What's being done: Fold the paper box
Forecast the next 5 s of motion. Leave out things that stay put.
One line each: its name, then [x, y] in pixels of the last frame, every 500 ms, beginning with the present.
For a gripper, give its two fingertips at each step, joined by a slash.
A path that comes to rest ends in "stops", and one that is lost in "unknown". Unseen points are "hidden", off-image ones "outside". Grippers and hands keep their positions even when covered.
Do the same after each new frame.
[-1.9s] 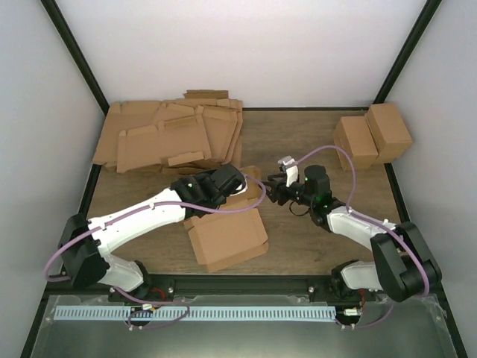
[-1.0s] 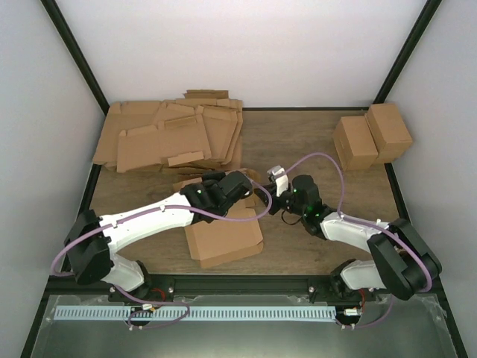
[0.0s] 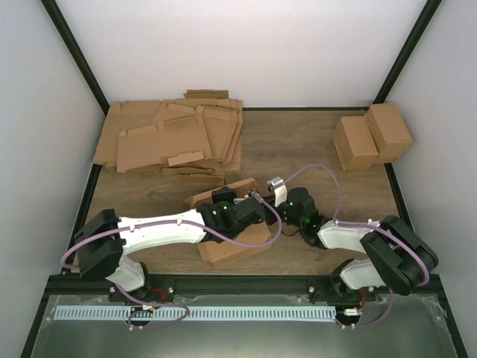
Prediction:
robot's left gripper: [226, 188]/[226, 188] [230, 198]/[230, 198] [230, 199]/[230, 199] [229, 199]/[229, 199] [229, 199]/[229, 199] [230, 199]/[230, 199] [230, 199]/[230, 199] [227, 195]/[227, 195] stops
robot's right gripper: [253, 202]/[256, 200] [252, 208]/[259, 204] [250, 211]/[259, 205] [252, 213]/[262, 206] [264, 205]/[275, 198] [270, 198]/[280, 194] [258, 204]/[267, 196] [253, 203]/[262, 193] [249, 201]/[257, 191] [256, 200]/[265, 190] [270, 192]/[280, 186]

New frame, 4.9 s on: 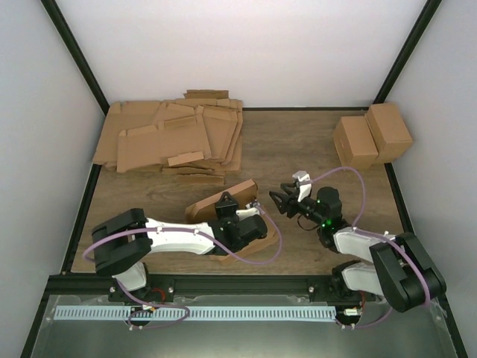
brown cardboard box blank: [231, 220] [232, 221] [233, 222] [237, 223] [245, 226] [246, 228] [246, 230] [246, 233] stops
robot's left gripper: [226, 194]/[226, 195] [227, 196]/[227, 196] [227, 196]/[227, 196] [233, 198]/[233, 202] [246, 196]/[260, 223] [224, 161]/[250, 170] [228, 180]/[250, 185] [231, 179]/[251, 182] [232, 185]/[249, 187] [235, 187]/[250, 189] [236, 187]/[249, 188]
robot's right gripper: [270, 193]/[281, 185] [257, 200]/[265, 191] [251, 195]/[259, 187] [251, 190]/[254, 187] [252, 189]/[254, 187] [250, 190]/[253, 188] [249, 192]/[251, 190] stops

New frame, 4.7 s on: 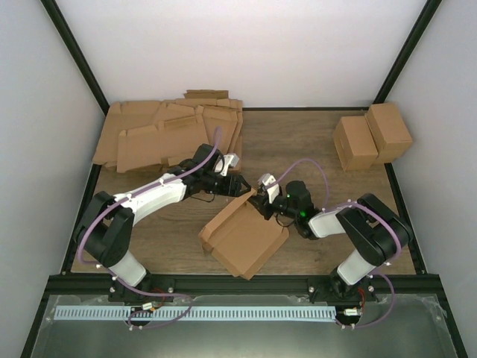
brown cardboard box blank: [244, 234] [244, 233] [243, 233] [240, 231] [240, 230] [240, 230] [243, 232] [242, 225] [250, 208] stops
robot's left gripper: [236, 187]/[250, 188] [236, 186]/[249, 187] [235, 187]/[248, 187] [235, 187]/[248, 187] [235, 187]/[248, 188] [235, 187]/[248, 188] [236, 188]/[249, 188] [226, 187]/[246, 189] [198, 177]/[220, 180] [201, 220]/[217, 216] [220, 227]/[231, 224]
robot's right gripper: [246, 197]/[250, 193] [248, 193]/[249, 192] [247, 197]/[252, 192] [247, 197]/[252, 193] [248, 196]/[253, 192] [250, 194]/[255, 190] [251, 190]/[252, 189] [254, 188]/[254, 188] [281, 180]/[281, 180] [284, 185]/[285, 185] [285, 185]/[285, 185]

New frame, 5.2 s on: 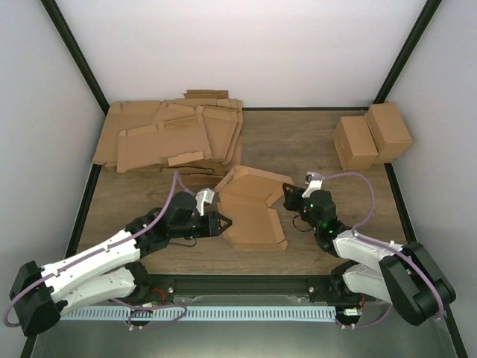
brown cardboard box blank: [252, 205] [246, 201] [244, 198] [244, 196] [225, 198] [224, 207] [224, 213] [225, 211] [227, 209] [234, 210] [245, 220]
robot's left gripper: [226, 224]/[231, 223] [220, 205]/[220, 205] [211, 203]/[211, 203] [211, 198]/[211, 198] [199, 198]/[199, 198] [198, 210]/[198, 210] [200, 210]/[200, 210] [201, 208]/[203, 208] [203, 207]/[205, 208] [207, 204]/[212, 205] [203, 187]/[228, 192]
robot's right gripper: [285, 185]/[286, 185] [270, 196]/[280, 196] [265, 213]/[277, 211] [268, 217]/[285, 213] [269, 213]/[287, 211] [262, 200]/[279, 191] [258, 210]/[271, 198] [253, 207]/[264, 193] [256, 200]/[264, 192] [260, 200]/[265, 196] [265, 204]/[268, 202]

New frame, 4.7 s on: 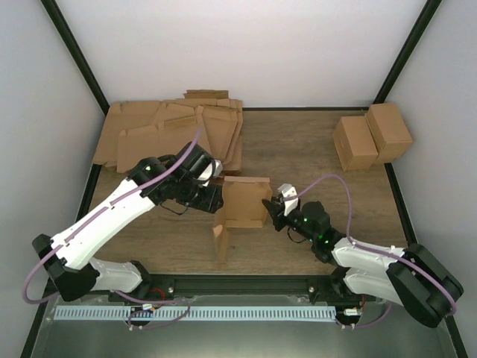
brown cardboard box blank: [237, 211] [251, 228] [252, 229] [252, 230] [250, 227] [235, 213] [210, 215] [195, 231] stops
robot's left gripper: [207, 200]/[222, 204] [198, 173]/[223, 175] [222, 177]/[239, 179] [225, 195]/[240, 197] [222, 200]/[242, 203] [232, 237]/[260, 239] [195, 232]/[219, 225] [176, 228]/[199, 217] [179, 229]/[201, 218] [173, 221]/[193, 209] [161, 213]/[184, 203]
robot's right gripper: [263, 201]/[266, 198] [265, 204]/[268, 201] [265, 203]/[268, 200] [262, 206]/[272, 198] [264, 198]/[280, 187] [266, 178]/[286, 167] [248, 192]/[264, 182] [239, 196]/[260, 188] [224, 192]/[242, 184] [207, 200]/[227, 189] [201, 205]/[221, 194]

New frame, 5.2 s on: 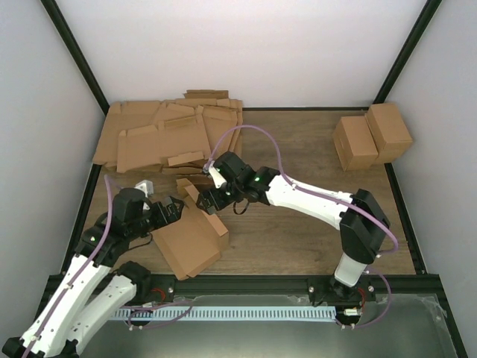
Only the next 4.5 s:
brown cardboard box blank: [194, 231] [194, 231] [194, 232] [206, 226] [215, 220] [220, 217] [223, 217] [226, 216] [220, 205] [214, 193]
robot's left gripper: [160, 213]/[183, 203] [158, 211]/[183, 203] [159, 211]/[183, 203] [161, 192]/[188, 188] [179, 203]/[201, 207] [181, 202]/[200, 204] [185, 192]/[204, 193] [201, 192]/[209, 193] [198, 188]/[198, 188] [193, 171]/[194, 171]
robot's right gripper: [197, 206]/[217, 194] [196, 210]/[212, 200] [201, 211]/[210, 205] [222, 206]/[228, 201] [239, 207]/[246, 202] [243, 204]/[250, 200] [248, 202]/[255, 198] [254, 206]/[260, 201] [246, 209]/[262, 199] [237, 201]/[260, 185]

